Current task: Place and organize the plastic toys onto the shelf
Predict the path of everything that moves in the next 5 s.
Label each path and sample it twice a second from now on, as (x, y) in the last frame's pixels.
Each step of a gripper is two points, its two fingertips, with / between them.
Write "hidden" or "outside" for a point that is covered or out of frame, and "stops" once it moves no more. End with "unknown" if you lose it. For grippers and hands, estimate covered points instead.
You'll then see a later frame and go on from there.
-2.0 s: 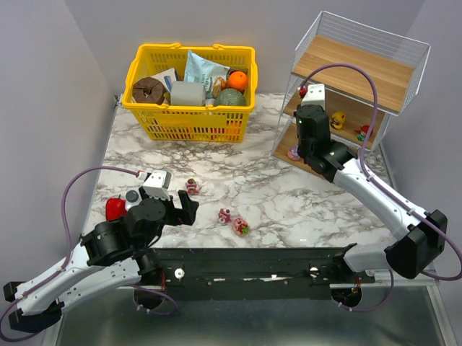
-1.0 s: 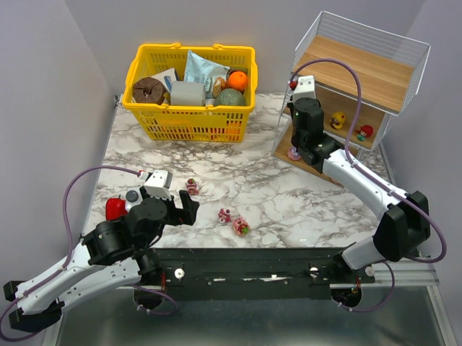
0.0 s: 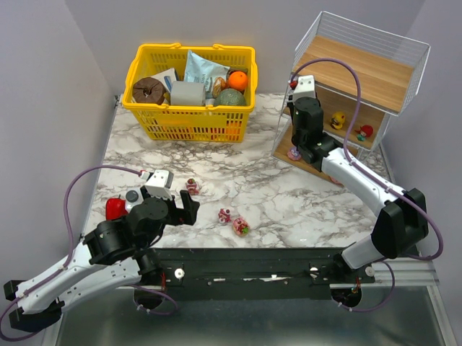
pink strawberry cake toy: (240, 227) (240, 227) (240, 227) (240, 227) (240, 227) (240, 227) hidden hidden hidden hidden (323, 122)
robot's right gripper: (302, 106)/(311, 105) (299, 108)/(313, 107) (295, 112)/(319, 110) (260, 168)/(278, 157) (232, 229)/(246, 215) (230, 228)/(243, 219) (232, 229)/(243, 222) (229, 233)/(245, 224) (232, 233)/(243, 226) (244, 212)/(257, 207) (317, 124)/(336, 126)

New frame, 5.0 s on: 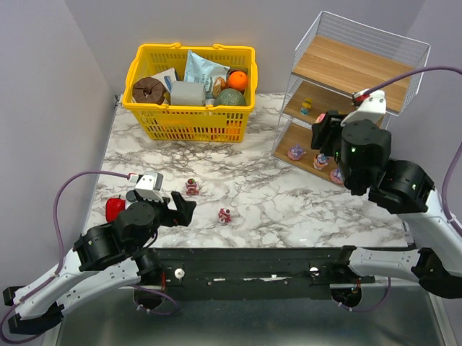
pink strawberry cake toy: (323, 122) hidden hidden hidden hidden hidden hidden (385, 89) stops
robot's right gripper: (317, 124)/(336, 126) (361, 93)/(381, 97) (361, 91)/(381, 95) (367, 89)/(386, 95) (375, 87)/(394, 94) (374, 88)/(397, 97) (373, 95)/(400, 105) (337, 126)/(362, 129) (265, 177)/(285, 171) (214, 208)/(236, 205) (213, 215)/(232, 217)

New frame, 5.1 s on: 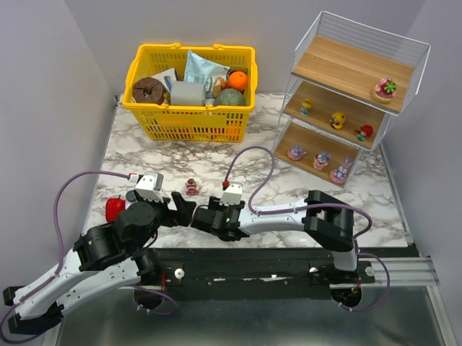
robot's right gripper: (213, 216)/(231, 218) (214, 211)/(230, 214) (226, 210)/(235, 208) (229, 210)/(236, 205) (223, 213)/(240, 200) (219, 216)/(240, 210) (220, 209)/(241, 211) (229, 211)/(243, 214) (232, 210)/(243, 212) (251, 186)/(263, 187) (289, 121)/(302, 123)

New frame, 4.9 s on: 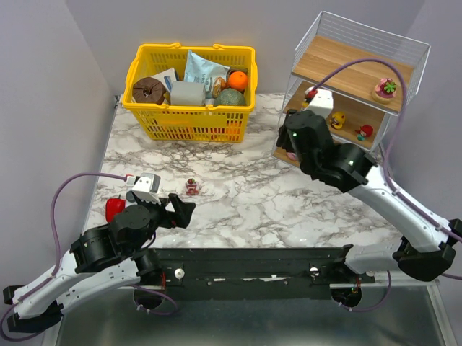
robot's right gripper: (282, 129)/(295, 131) (327, 85)/(342, 88) (331, 77)/(346, 80) (339, 76)/(353, 79) (341, 76)/(355, 79) (343, 75)/(358, 80) (338, 77)/(362, 82) (338, 79)/(363, 84) (345, 86)/(359, 89) (350, 89)/(350, 90) (348, 87)/(348, 87)

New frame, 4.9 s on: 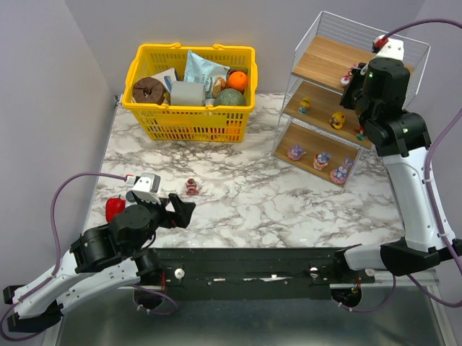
robot's left gripper: (170, 199)/(194, 203) (170, 199)/(194, 203) (170, 199)/(194, 203) (170, 199)/(194, 203) (168, 199)/(192, 203) (159, 199)/(183, 199) stops
robot's right gripper: (348, 87)/(348, 87) (353, 87)/(353, 87) (355, 88)/(355, 88) (340, 94)/(346, 95) (229, 178)/(245, 166) (183, 202)/(203, 191) (178, 192)/(198, 185) (188, 190)/(200, 187) (204, 171)/(218, 169) (260, 104)/(277, 106) (306, 65)/(324, 70)

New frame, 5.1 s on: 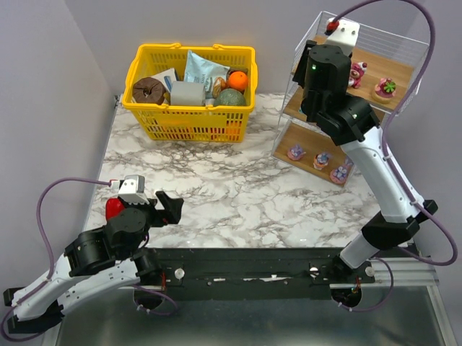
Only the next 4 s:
robot's right gripper: (306, 62)/(325, 67) (303, 70)/(320, 74) (308, 69)/(325, 72) (308, 67)/(326, 71) (306, 69)/(327, 72) (300, 70)/(329, 73) (311, 97)/(342, 95) (310, 178)/(335, 174) (325, 189)/(349, 188)

